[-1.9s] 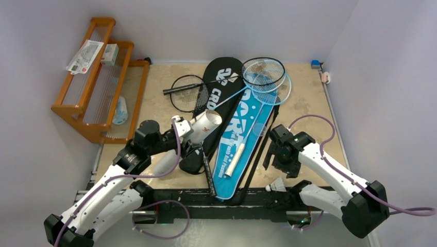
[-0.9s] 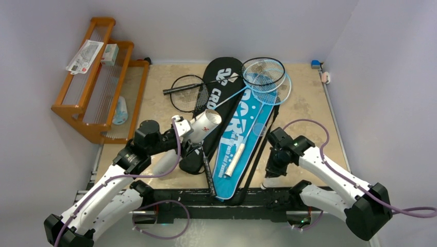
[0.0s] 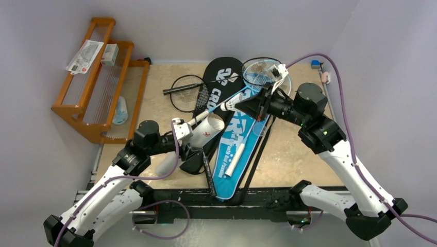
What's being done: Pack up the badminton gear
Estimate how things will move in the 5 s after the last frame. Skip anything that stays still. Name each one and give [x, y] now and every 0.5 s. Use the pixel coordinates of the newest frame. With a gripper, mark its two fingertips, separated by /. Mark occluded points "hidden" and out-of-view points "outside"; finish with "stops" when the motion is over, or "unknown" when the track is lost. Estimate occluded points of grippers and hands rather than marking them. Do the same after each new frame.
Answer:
white shuttlecock: [232, 104] [220, 113] [214, 120] hidden hidden hidden hidden hidden hidden hidden hidden
clear plastic tube lid: [259, 129] [259, 129] [259, 129] [259, 129] [259, 129] [259, 129] [259, 129] [259, 129] [259, 129] [256, 127] [247, 122]
right gripper: [235, 104]/[238, 108] [223, 114]/[225, 117] [219, 120]/[218, 127] [215, 122]/[212, 136] [211, 124]/[206, 141] [212, 125]/[206, 139] [227, 118]/[227, 129] [244, 117]/[250, 124] [250, 127]/[260, 128] [249, 128]/[258, 129] [244, 122]/[249, 124]

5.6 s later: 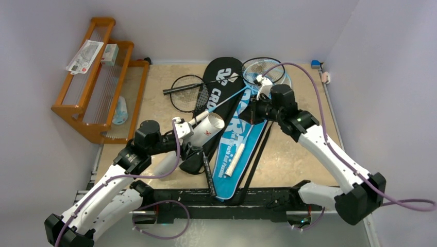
clear plastic tube lid: [237, 115] [231, 118] [225, 121] [222, 121] [219, 123] [217, 125] [217, 125] [216, 123] [214, 112] [212, 104] [212, 103]
left gripper: [201, 149]/[190, 135] [201, 151]/[191, 136] [201, 152]/[192, 137] [202, 152]/[192, 137] [202, 152]/[192, 137] [202, 152]/[192, 137] [202, 152]/[192, 137] [203, 152]/[191, 138] [204, 146]/[191, 133] [206, 141]/[191, 130] [206, 141]/[191, 130]
right gripper: [238, 115]/[240, 118] [233, 121]/[234, 123] [228, 126]/[228, 128] [225, 126]/[225, 128] [221, 126]/[222, 129] [218, 127]/[219, 130] [218, 126]/[218, 130] [215, 121]/[216, 124] [211, 109]/[212, 113] [207, 99]/[207, 102] [205, 98]/[206, 101]

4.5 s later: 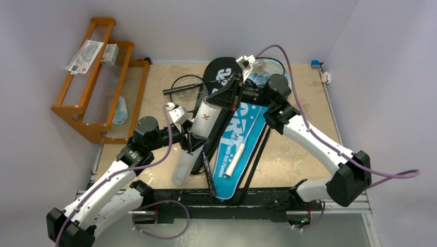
white shuttlecock tube: [195, 143] [195, 143] [197, 144] [196, 143] [188, 129] [168, 128] [155, 121] [146, 127] [143, 131] stops
clear plastic tube lid: [212, 104] [212, 103] [208, 103] [209, 103] [200, 85] [179, 83] [161, 78] hidden hidden [148, 93] [148, 93]
left gripper: [206, 141]/[191, 130] [206, 141]/[191, 130] [207, 141]/[192, 130] [206, 141]/[191, 130] [198, 126]/[183, 119] [180, 117]/[165, 113] [166, 106]/[150, 103] [159, 108]/[142, 106] [162, 100]/[144, 98] [175, 118]/[162, 102] [175, 124]/[158, 109]
right gripper: [206, 98]/[207, 102] [205, 98]/[205, 101] [200, 97]/[201, 100] [205, 99]/[205, 103] [213, 104]/[217, 109] [223, 114]/[237, 126] [223, 127]/[238, 136] [223, 133]/[240, 142] [217, 136]/[228, 141] [208, 138]/[216, 141] [199, 138]/[207, 140]

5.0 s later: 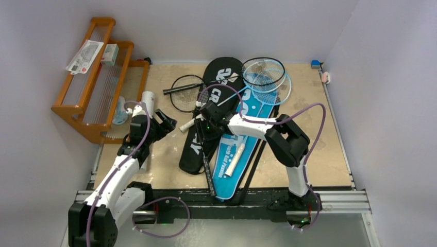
black badminton racket: [199, 134] [211, 132] [239, 117] [245, 117] [251, 118] [254, 118] [255, 117] [258, 117] [264, 113] [267, 123] [268, 130]
black badminton racket: [225, 79] [223, 78] [234, 66] [232, 66] [230, 67] [228, 67] stops
blue racket with white grip: [231, 97] [231, 97] [234, 96] [237, 96] [240, 97] [243, 97] [243, 96] [245, 96] [288, 134] stops
left gripper: [175, 124]/[158, 110] [186, 128]/[171, 111] [190, 125]/[181, 107] [204, 132]/[197, 114] [217, 138]/[213, 121] [223, 141]/[220, 125] [215, 136]/[214, 125] [217, 139]/[216, 128] [249, 161]/[250, 149] [230, 141]/[232, 130] [224, 134]/[226, 125]
right gripper: [199, 139]/[206, 140] [211, 132]/[215, 134] [237, 117]/[241, 118] [243, 118]/[247, 119] [249, 119]/[253, 121] [253, 119]/[257, 121] [253, 119]/[258, 121] [256, 120]/[260, 122] [263, 119]/[267, 121] [265, 126]/[269, 128] [266, 131]/[270, 133]

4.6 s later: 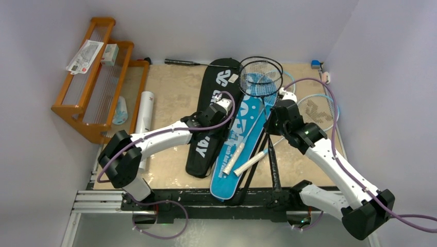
black badminton racket: [268, 126] [268, 132] [268, 136] [269, 140] [270, 142] [270, 142] [266, 142] [261, 143] [257, 143] stops
black badminton racket: [225, 66] [225, 66] [225, 66] [225, 66] [225, 66] [225, 66] [222, 68] [220, 70] [217, 72] [214, 75] [212, 76]
black Crossway racket bag: [215, 115] [215, 115] [215, 115] [214, 114] [213, 114] [213, 114] [210, 118] [207, 123] [205, 127] [205, 132] [206, 134]
left gripper: [225, 136]/[227, 126] [224, 134]/[226, 124] [223, 131]/[225, 122] [220, 128]/[222, 120] [221, 123]/[225, 115] [223, 117]/[227, 109] [220, 120]/[222, 112] [217, 123]/[217, 115] [215, 127]/[213, 118] [217, 132]/[214, 125] [219, 133]/[216, 125]
right gripper: [266, 128]/[270, 130] [266, 132]/[270, 134] [266, 135]/[270, 136] [267, 137]/[271, 139] [268, 139]/[272, 140] [268, 139]/[272, 140] [260, 138]/[267, 140] [252, 137]/[261, 139] [242, 135]/[254, 139] [226, 132]/[238, 136] [223, 126]/[235, 131]

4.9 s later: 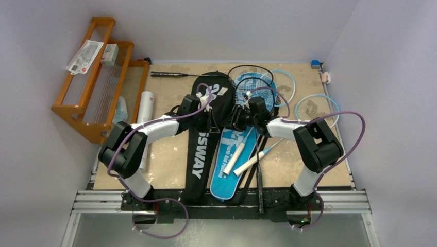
black Crossway racket bag: [206, 134] [206, 134] [206, 135] [206, 135] [204, 134] [201, 132] [204, 134] [204, 134] [203, 134] [199, 134] [197, 133]
right gripper: [223, 126]/[235, 131] [224, 126]/[235, 130] [225, 125]/[235, 130] [225, 125]/[235, 130] [225, 125]/[235, 130] [224, 126]/[233, 131] [223, 126]/[233, 130] [223, 124]/[232, 128] [224, 124]/[232, 128] [226, 121]/[231, 124] [227, 119]/[231, 122]

